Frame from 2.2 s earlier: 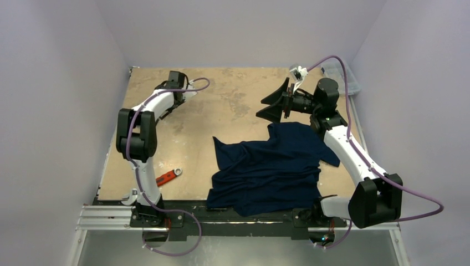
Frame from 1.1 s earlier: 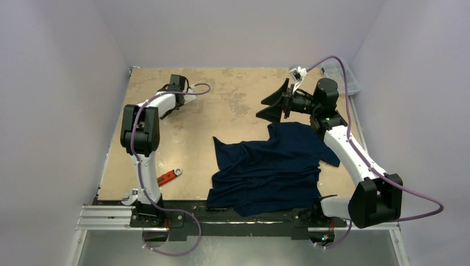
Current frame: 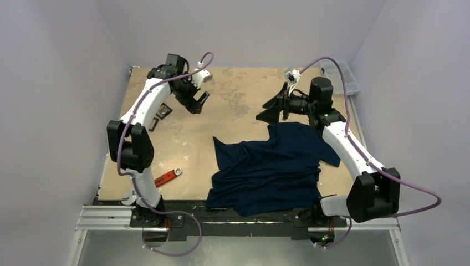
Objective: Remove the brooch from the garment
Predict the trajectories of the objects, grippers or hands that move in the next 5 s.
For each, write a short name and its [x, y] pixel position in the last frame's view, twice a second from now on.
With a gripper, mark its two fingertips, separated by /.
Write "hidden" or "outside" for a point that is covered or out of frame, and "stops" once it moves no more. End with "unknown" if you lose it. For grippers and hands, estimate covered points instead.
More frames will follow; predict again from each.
robot's left gripper: [188, 99]/[201, 113] [238, 128]/[246, 131] [251, 146]/[253, 147] [256, 168]/[256, 171] [244, 146]/[248, 153] [220, 145]/[232, 149] [227, 147]/[231, 148] [215, 134]/[216, 135] [201, 136]/[202, 136] [223, 126]/[230, 132] [248, 140]/[252, 144]
robot's right gripper: [257, 116]/[263, 106] [263, 122]/[272, 118] [270, 125]/[278, 122] [270, 130]/[275, 128] [267, 140]/[271, 139] [257, 145]/[264, 141] [264, 152]/[270, 148] [267, 149]/[267, 149] [269, 158]/[269, 158] stops

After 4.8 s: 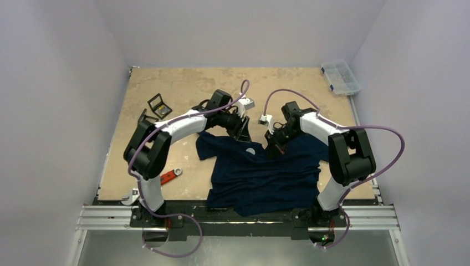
round silver brooch: [250, 151] [250, 151] [252, 150] [259, 132] [262, 127] stops
robot's left gripper: [247, 136]/[251, 140] [248, 145]/[252, 148] [250, 149]/[251, 149] [257, 125]/[257, 125] [259, 125]/[260, 125] [260, 123]/[261, 123] [262, 121]/[262, 121] [262, 122]/[263, 123] [262, 123]/[263, 123] [263, 123]/[263, 123] [251, 126]/[253, 132]
robot's right gripper: [267, 158]/[267, 157] [267, 156]/[267, 156] [267, 157]/[267, 156] [263, 151]/[264, 150] [275, 133]/[276, 129] [267, 131]/[268, 128] [259, 133]/[259, 131] [267, 132]/[268, 127] [270, 131]/[271, 127] stops

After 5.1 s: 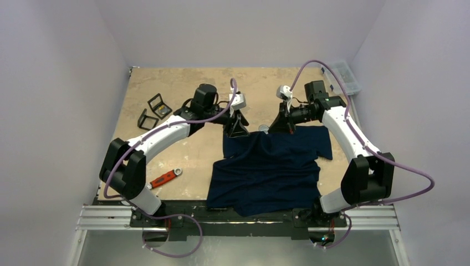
robot's left gripper: [249, 125]/[250, 134] [257, 127]/[257, 135] [261, 131]/[261, 135] [262, 125]/[262, 126] [265, 120]/[265, 121] [264, 123]/[264, 124] [264, 123]/[264, 124] [262, 121]/[263, 126] [265, 124]/[266, 129] [265, 124]/[266, 126] [264, 123]/[265, 124]

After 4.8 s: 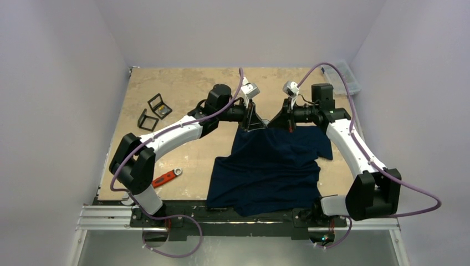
round silver brooch: [265, 123] [264, 121] [263, 121] [262, 120] [261, 125] [261, 127] [261, 129] [255, 132] hidden hidden hidden
robot's left gripper: [264, 124]/[266, 125] [264, 122]/[265, 123] [261, 121]/[263, 122] [258, 121]/[262, 123] [252, 115]/[255, 121] [257, 120]/[258, 125] [260, 124]/[260, 127] [256, 130]/[256, 131] [246, 131]/[246, 132] [232, 132]/[232, 133] [218, 128]/[218, 129]
robot's right gripper: [267, 125]/[267, 125] [267, 123]/[267, 123] [265, 124]/[266, 124] [265, 124]/[265, 123] [264, 126]/[264, 126] [264, 129]/[264, 129] [264, 130]/[264, 130] [264, 133]/[265, 129] stops

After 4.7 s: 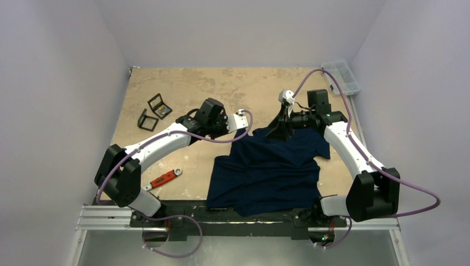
round silver brooch: hidden [245, 117] [249, 115] [255, 113] stops
robot's left gripper: [223, 129]/[223, 130] [235, 116]/[235, 117] [247, 110]/[247, 111] [252, 110]/[252, 111] [253, 111]/[253, 112] [250, 107]/[250, 114] [255, 113]/[256, 123] [256, 115]/[257, 117] [255, 114]/[256, 115] stops
robot's right gripper: [266, 136]/[268, 127] [264, 130]/[268, 117] [263, 120]/[266, 106] [259, 117]/[260, 112] [259, 117]/[259, 115] stops

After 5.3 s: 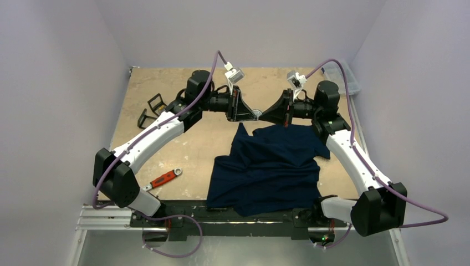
round silver brooch: [256, 115] [256, 116] [255, 117] [255, 118] [255, 118] [238, 118] [201, 115] hidden hidden hidden hidden
robot's left gripper: [256, 115]/[257, 116] [257, 117]/[258, 118] [252, 116]/[254, 122] [247, 112]/[249, 117] [253, 115]/[254, 117] [237, 110]/[238, 111] [194, 114]/[195, 115] [155, 118]/[155, 119] [148, 116]/[149, 116] [148, 120]/[149, 120] [147, 119]/[149, 121]
robot's right gripper: [259, 117]/[259, 117] [259, 118]/[259, 118] [259, 119]/[259, 119] [259, 119]/[259, 119] [259, 119]/[259, 119] [258, 122]/[259, 111] [259, 117]/[260, 106] [259, 118]/[261, 106] [259, 119]/[262, 108] stops

